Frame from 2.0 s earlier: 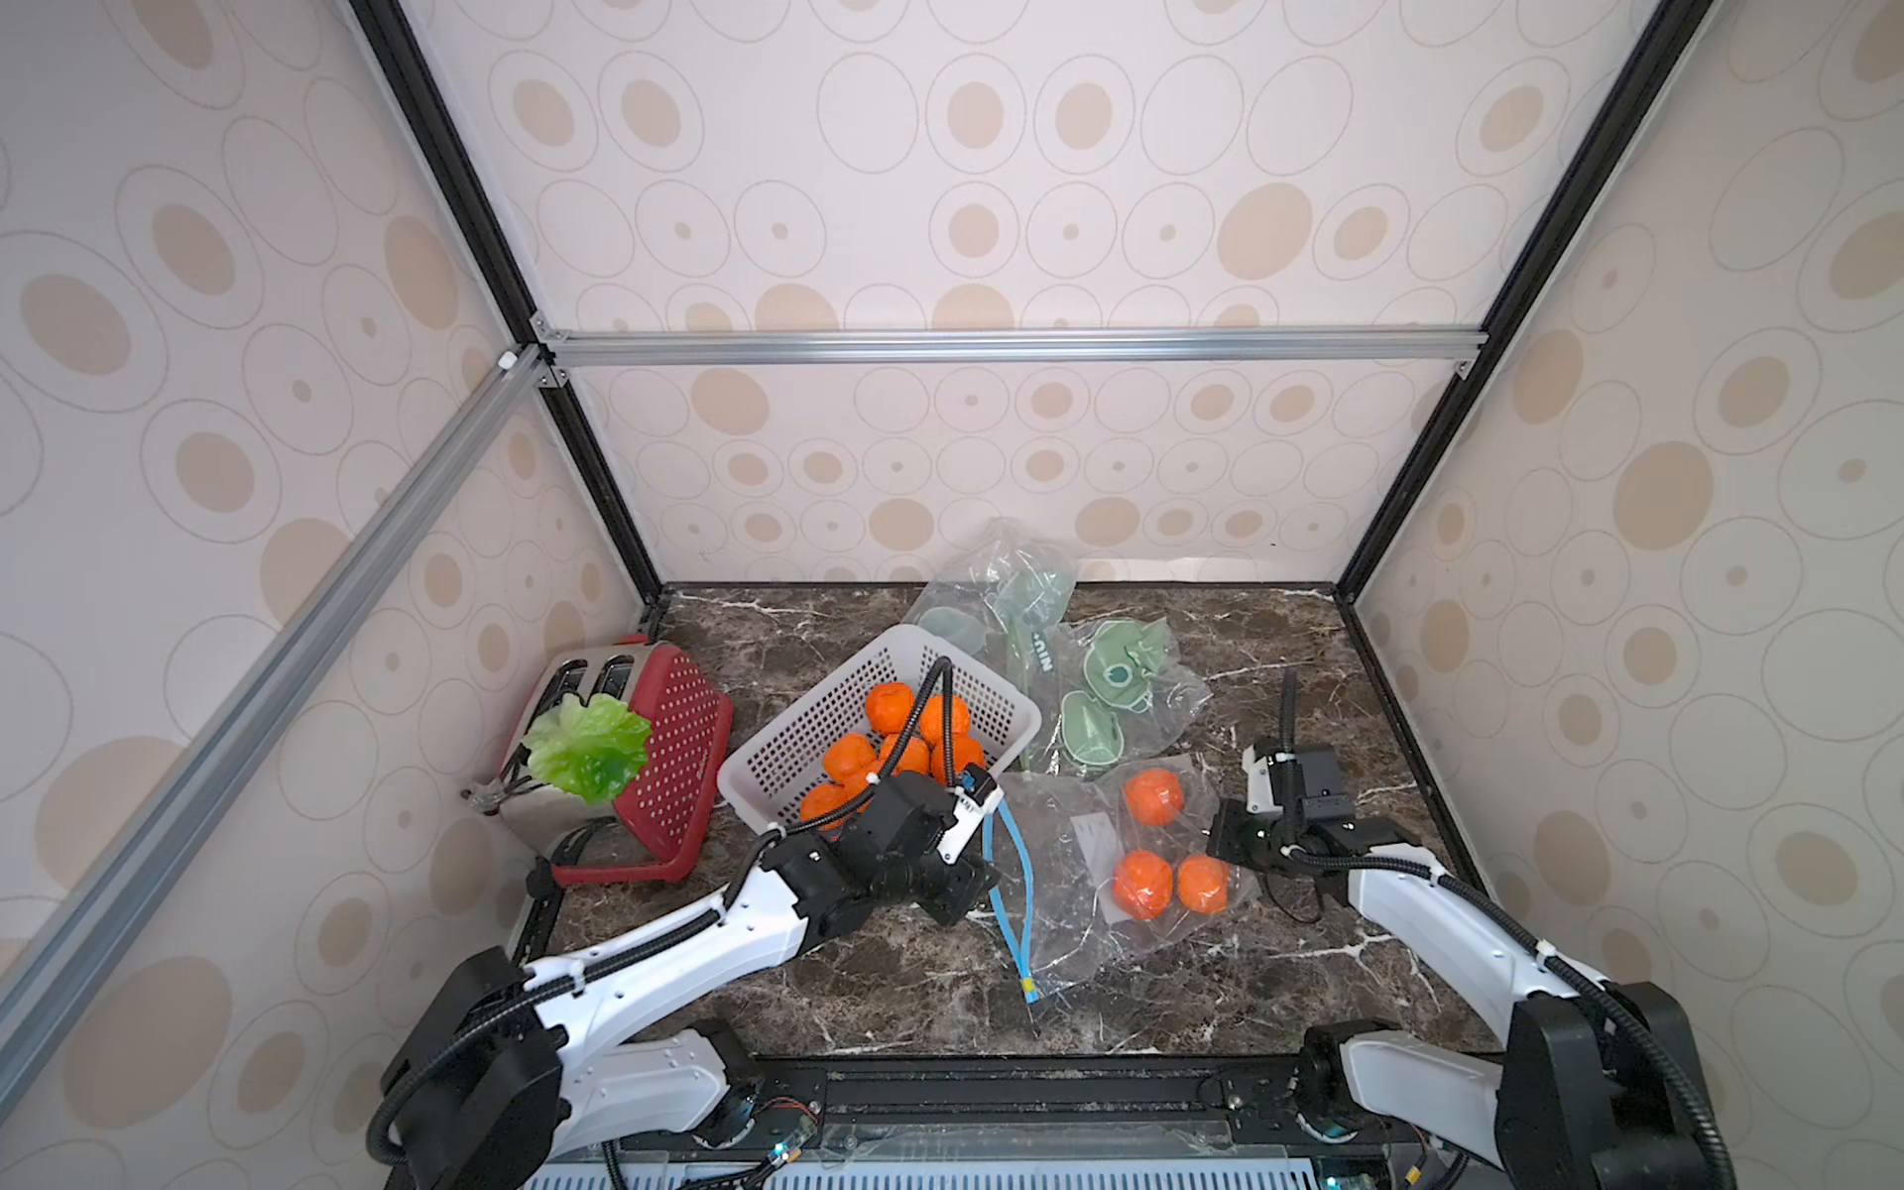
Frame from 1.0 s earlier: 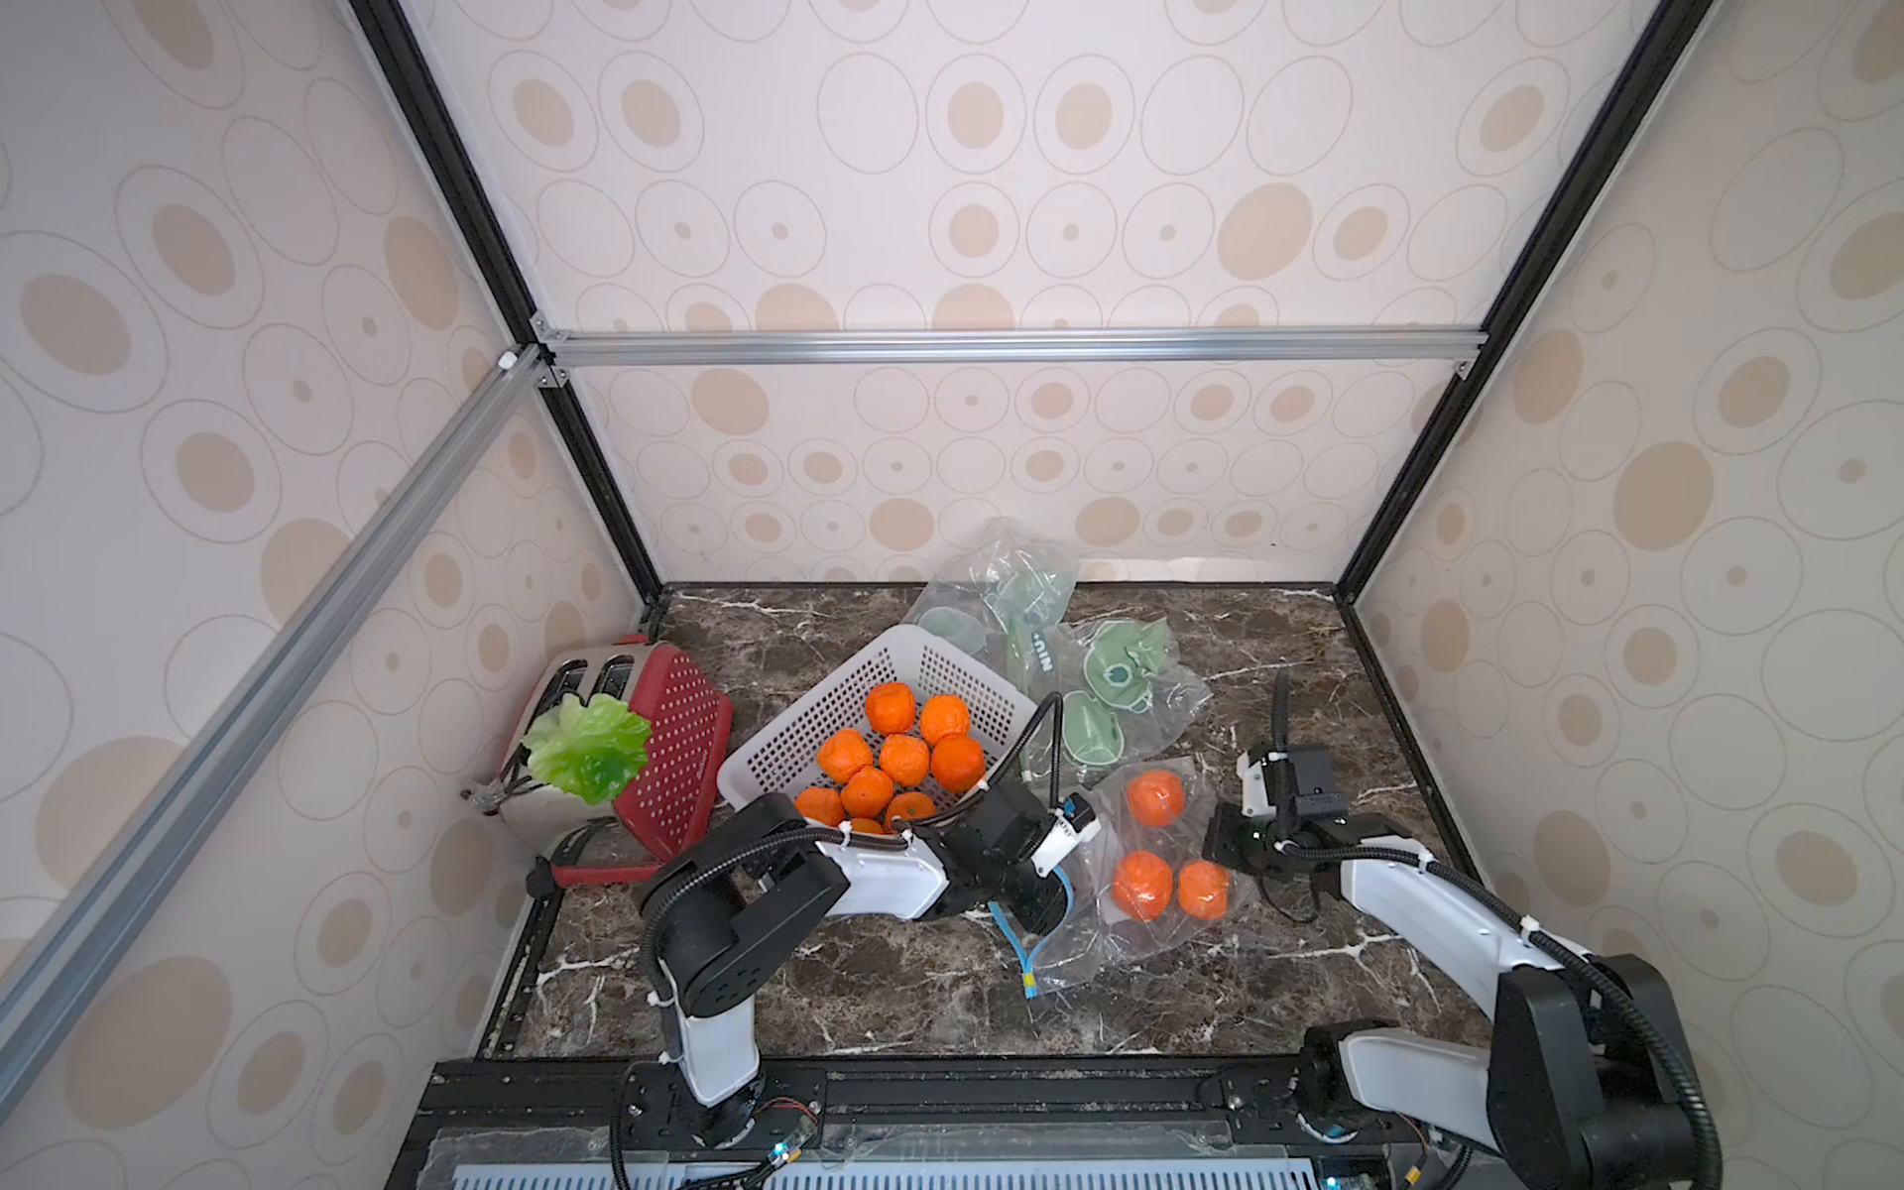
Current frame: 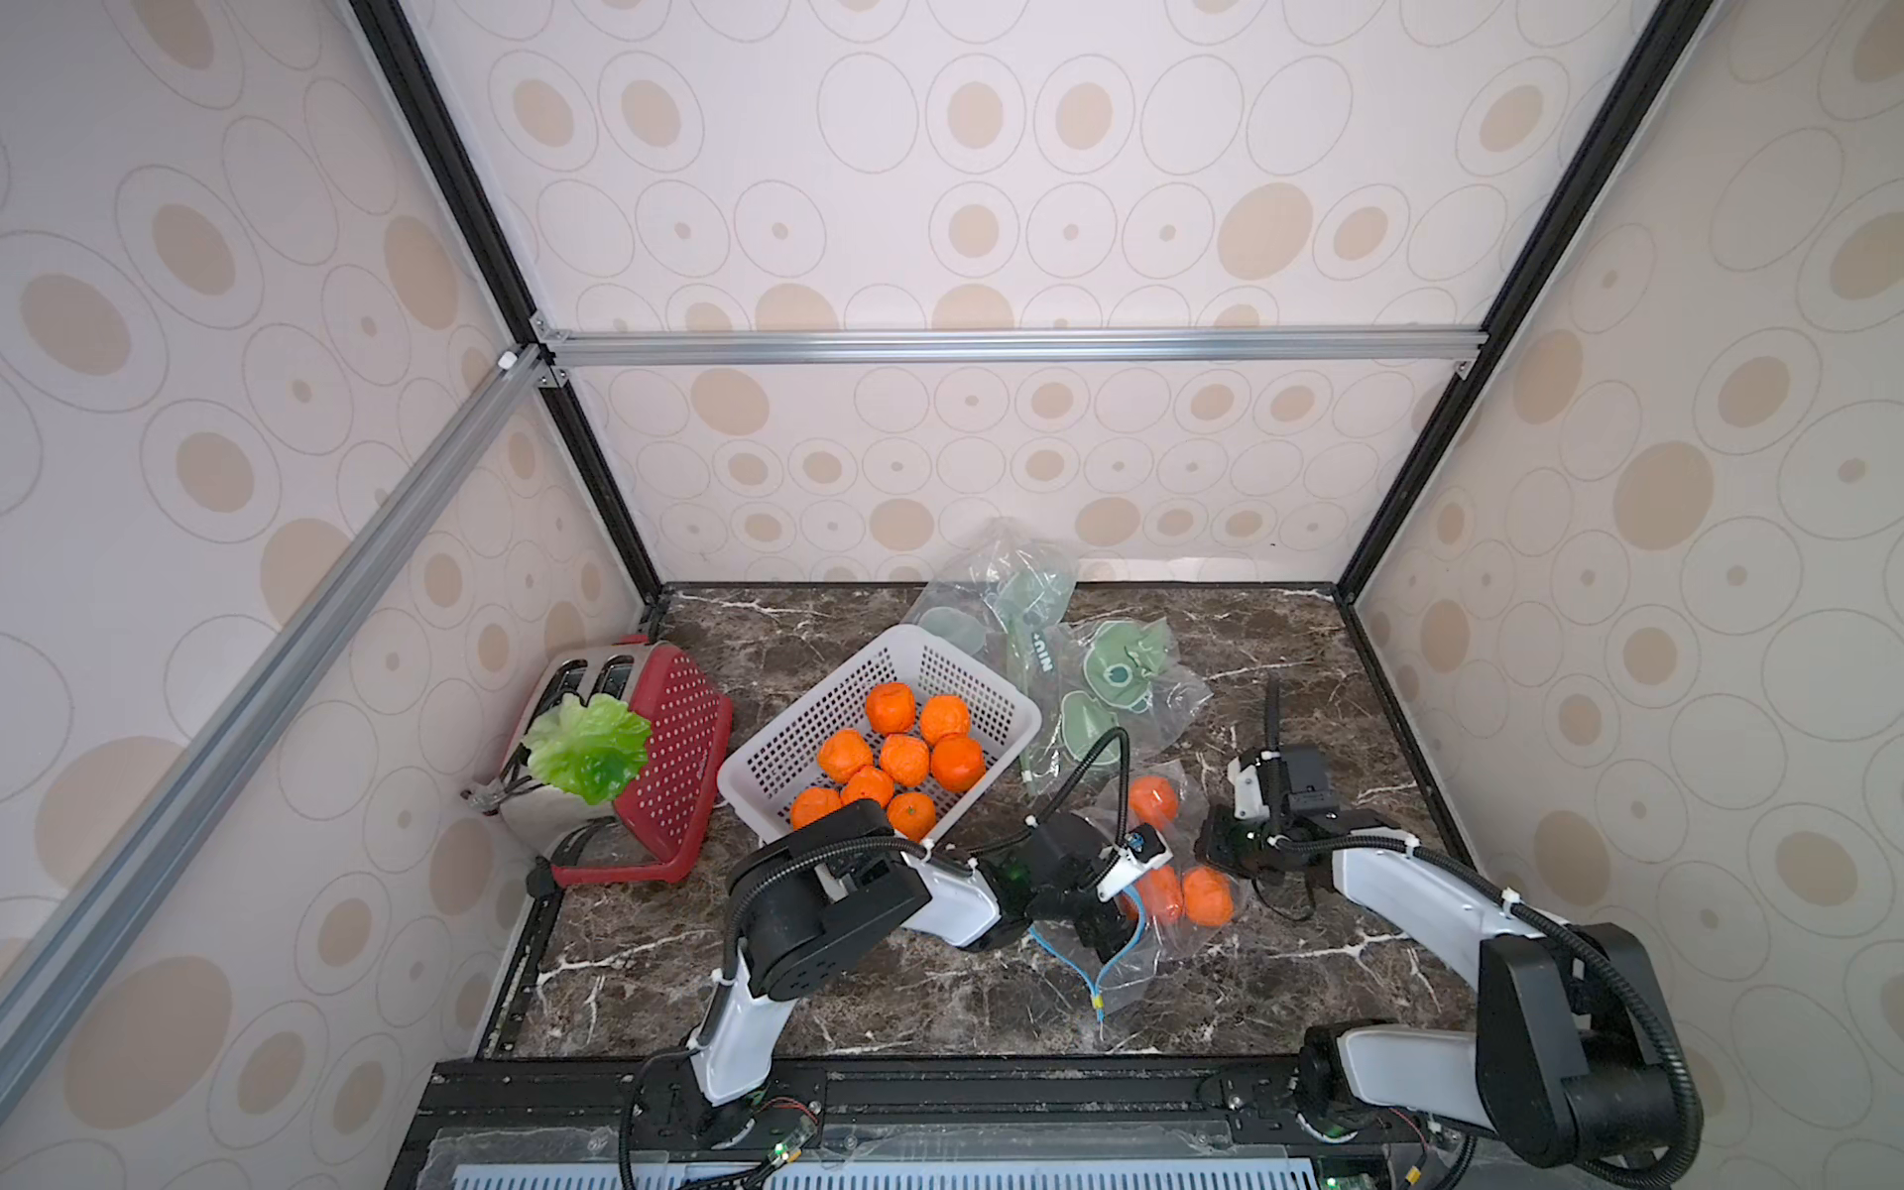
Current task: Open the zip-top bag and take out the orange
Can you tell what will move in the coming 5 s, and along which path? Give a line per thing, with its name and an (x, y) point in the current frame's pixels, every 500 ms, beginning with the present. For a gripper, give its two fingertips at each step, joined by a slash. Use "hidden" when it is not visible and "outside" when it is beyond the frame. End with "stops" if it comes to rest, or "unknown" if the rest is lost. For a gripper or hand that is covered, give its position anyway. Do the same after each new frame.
orange: (1157, 892) (1126, 891) (1095, 890) (1038, 878) hidden hidden (860, 741) stops
orange: (1208, 895) (1211, 895) (1214, 895) (1217, 895) (1217, 895) (1217, 895) (1217, 895) (1214, 895) (1206, 893) (1176, 881) (1140, 868)
robot's left gripper: (1129, 863)/(1163, 932) (1160, 867)/(1182, 911) (1093, 880)/(1119, 925) (1027, 855)/(1062, 900) (881, 719)/(930, 732) (844, 718)/(913, 727) (903, 775)/(949, 793) (979, 903)/(995, 917) (1004, 899)/(1018, 910) (1036, 887)/(1058, 911) (1052, 871)/(1086, 914)
robot's right gripper: (1197, 847)/(1198, 848) (1193, 848)/(1194, 849) (1214, 846)/(1215, 846) (1219, 845)/(1220, 845) (1219, 845)/(1220, 845) (1217, 845)/(1218, 845) (1217, 845)/(1218, 845) (1225, 842)/(1226, 842) (1231, 840)/(1232, 840) (1228, 838)/(1229, 839) (1240, 816)/(1241, 817)

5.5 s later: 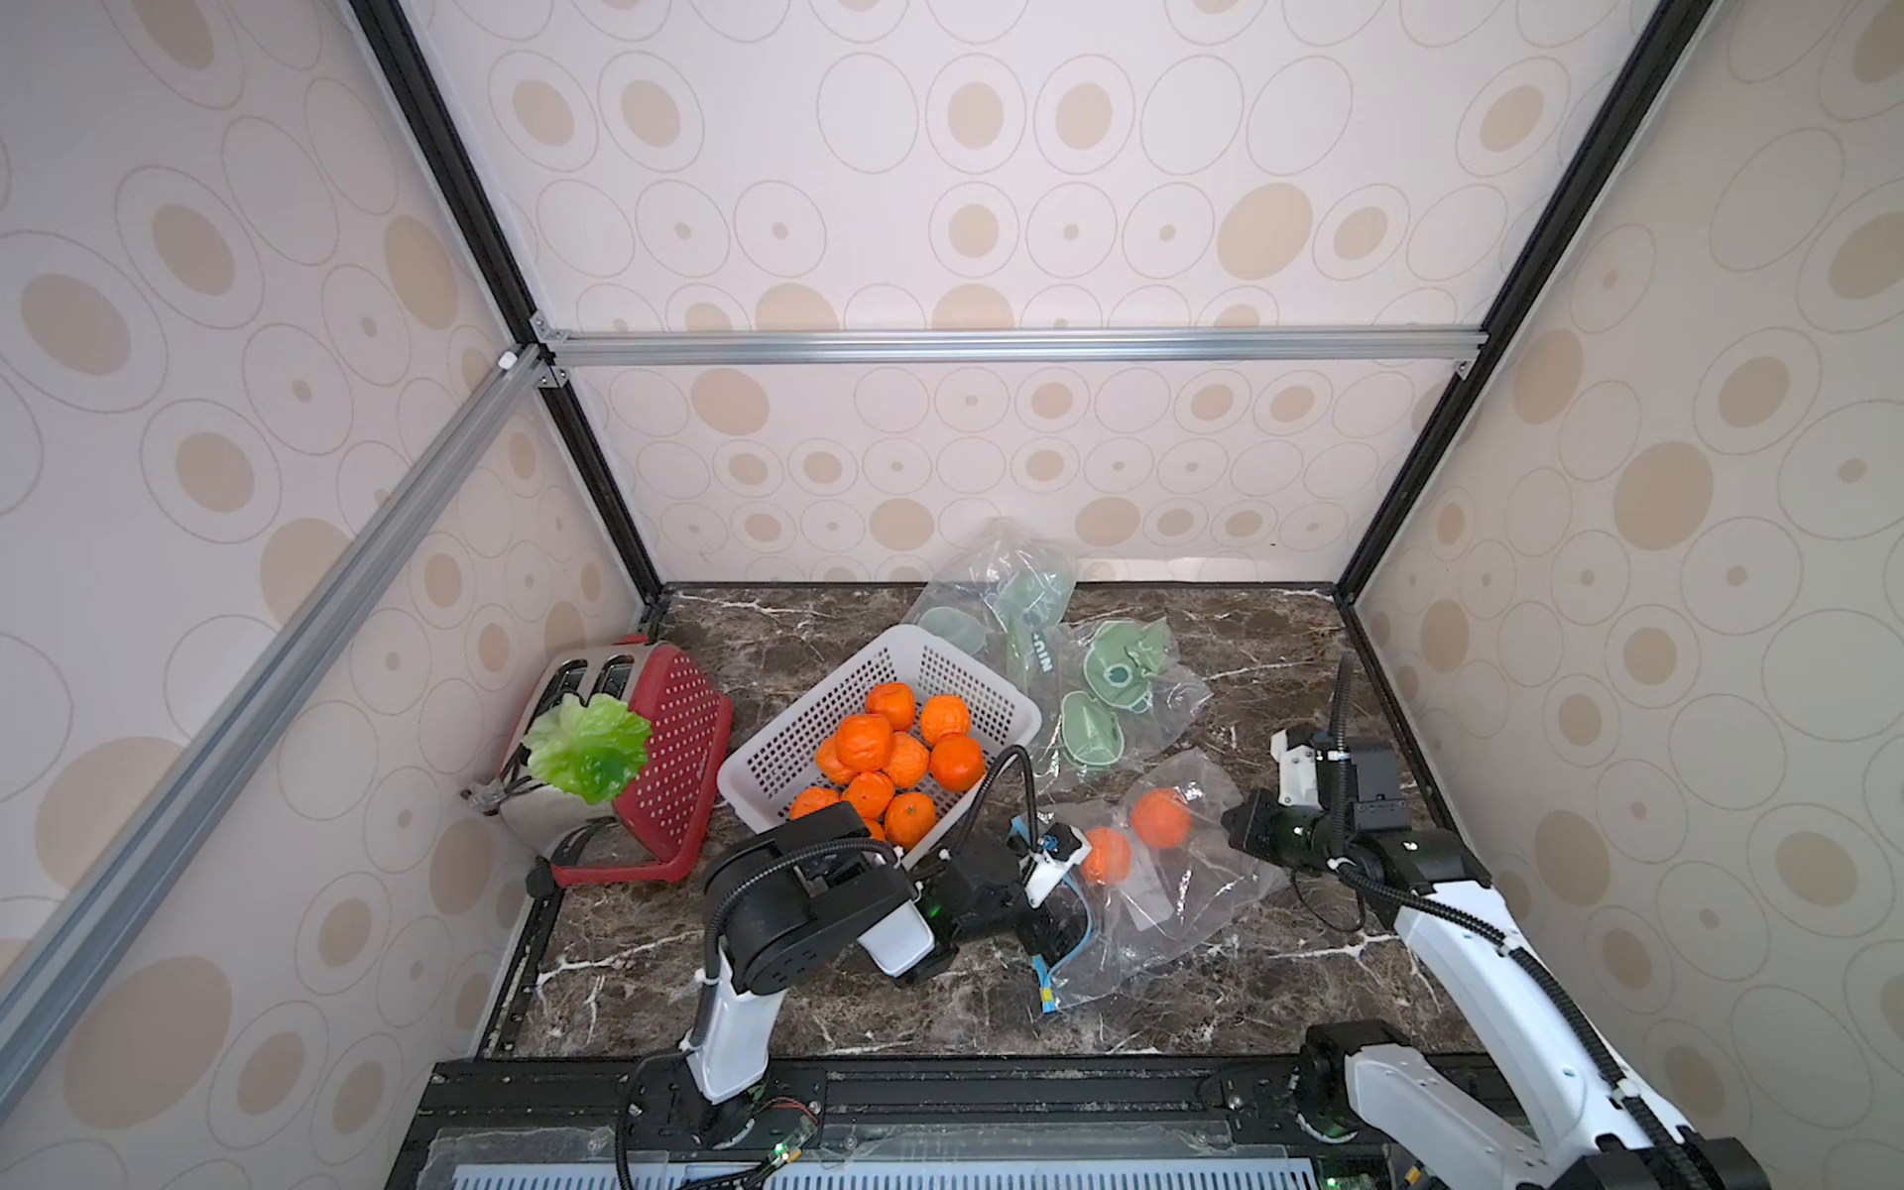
orange: (1104, 854) (1101, 857) (1067, 870) (1033, 882) (996, 868) (950, 747) hidden hidden (916, 711) stops
robot's left gripper: (1063, 862)/(1105, 922) (1082, 844)/(1127, 905) (1097, 844)/(1123, 875) (1058, 845)/(1086, 874) (976, 888)/(1005, 918) (923, 763)/(960, 780) (928, 681)/(963, 689) (904, 680)/(959, 694) (975, 774)/(1007, 793) (992, 896)/(1002, 904) (995, 887)/(1003, 892)

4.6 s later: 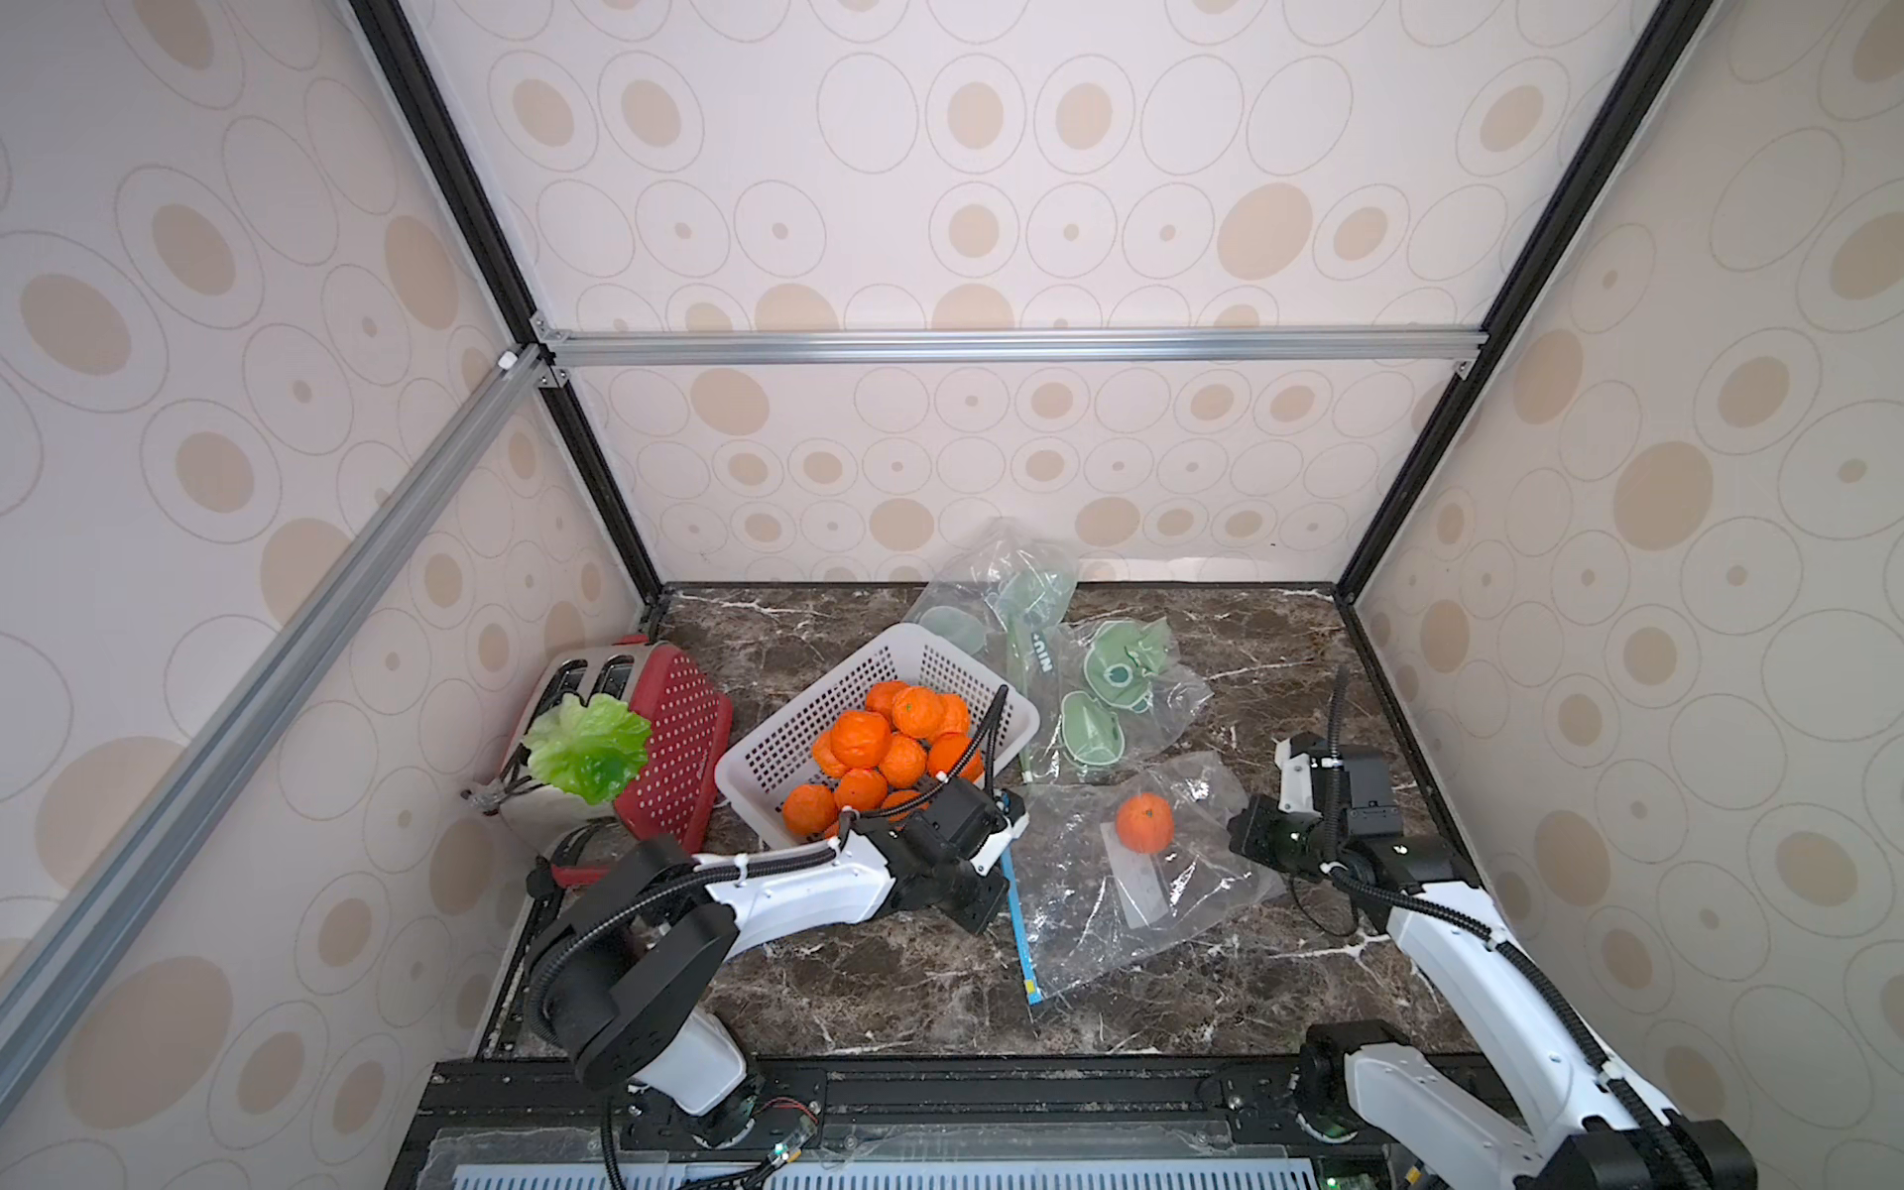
orange: (1142, 821) (1142, 821) (1144, 821) (1145, 819) (1142, 812) (1125, 804) (1095, 798) (1066, 816) (1058, 832) (1025, 828) (948, 801)
robot's left gripper: (993, 897)/(1000, 903) (1003, 881)/(1010, 886) (1020, 873)/(1040, 887) (1036, 864)/(1051, 875) (1049, 854)/(1079, 881) (1058, 835)/(1092, 869) (1055, 820)/(1094, 857) (1043, 817)/(1085, 857) (1057, 810)/(1095, 850) (1043, 820)/(1078, 854) (992, 818)/(1031, 853)
robot's right gripper: (1232, 825)/(1233, 826) (1232, 825)/(1233, 826) (1233, 826)/(1234, 826) (1217, 798)/(1240, 808) (1176, 800)/(1188, 806) (1161, 768)/(1177, 776) (1108, 770)/(1119, 775) (1073, 824)/(1084, 827) (1065, 837)/(1076, 839) (1116, 810)/(1117, 810) (1193, 795)/(1194, 796)

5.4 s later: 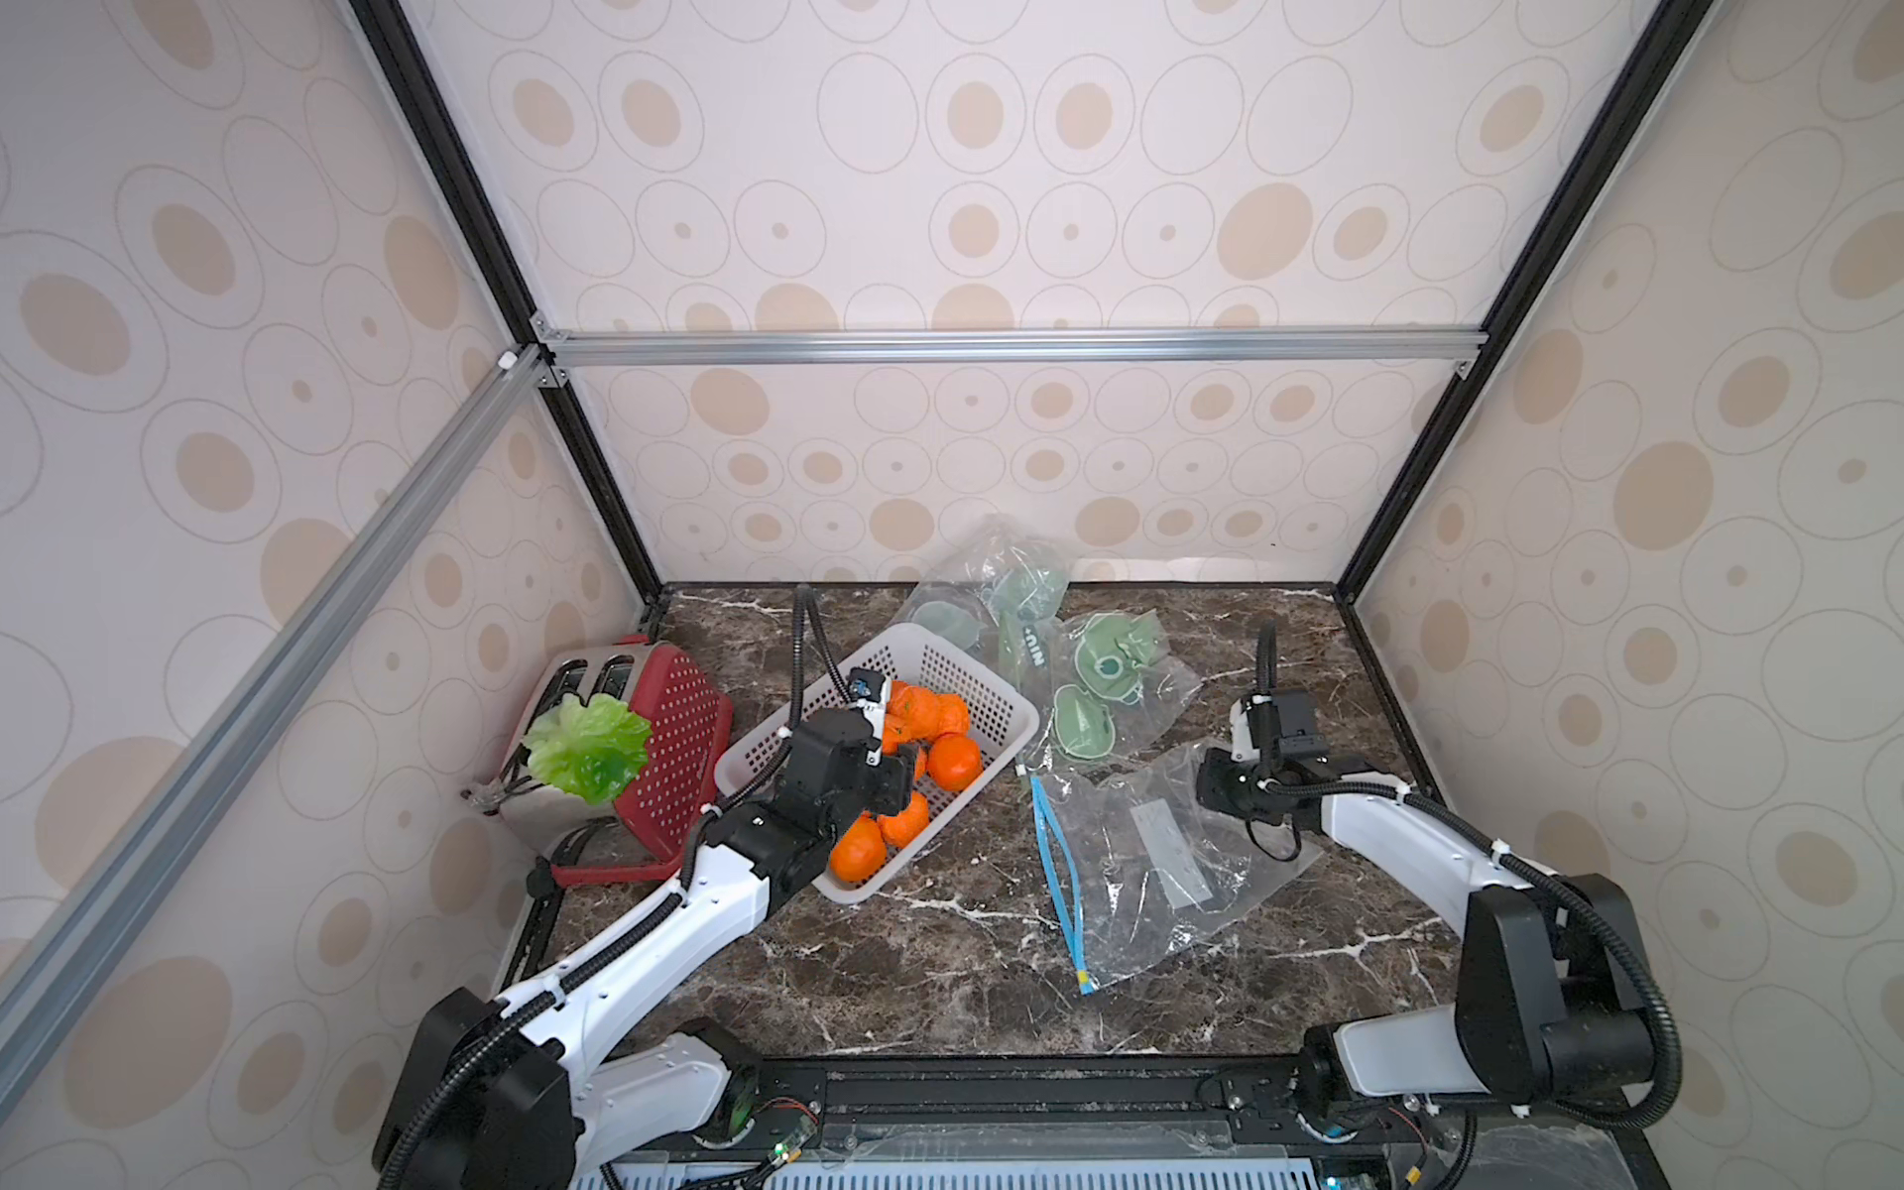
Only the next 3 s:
robot's left gripper: (866, 738)/(915, 749) (828, 762)/(903, 773) (699, 783)/(789, 768) (651, 816)/(734, 790) (687, 743)/(764, 730) (700, 724)/(774, 717) (701, 724)/(775, 717)
robot's right gripper: (1198, 786)/(1209, 789) (1221, 746)/(1277, 764) (1260, 757)/(1340, 779) (1265, 785)/(1346, 806) (1259, 765)/(1339, 784) (1226, 729)/(1300, 740) (1225, 735)/(1299, 745)

